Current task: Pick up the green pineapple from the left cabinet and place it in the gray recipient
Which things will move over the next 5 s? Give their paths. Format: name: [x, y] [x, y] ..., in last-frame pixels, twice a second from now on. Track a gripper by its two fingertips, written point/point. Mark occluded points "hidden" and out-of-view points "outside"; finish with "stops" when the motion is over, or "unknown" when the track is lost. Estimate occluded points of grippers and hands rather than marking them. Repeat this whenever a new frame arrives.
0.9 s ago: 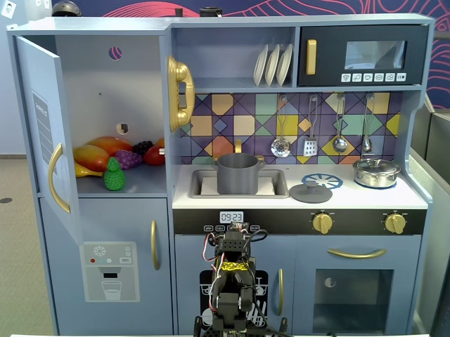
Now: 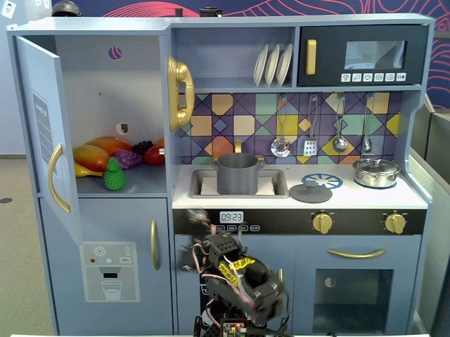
green toy pineapple: [114, 175] [114, 175] [114, 175] [126, 168] [156, 150] [186, 132] [205, 121] hidden hidden [244, 169] [243, 171]
black robot gripper: [182, 269]/[181, 246] [152, 236]/[162, 219] [121, 203]/[143, 191] [115, 175]/[143, 168] [145, 155]/[171, 150] [176, 135]/[200, 132] [201, 129]/[224, 128] [217, 145]/[242, 143] [233, 160]/[260, 158] [233, 218]/[258, 216] [234, 242]/[236, 239]

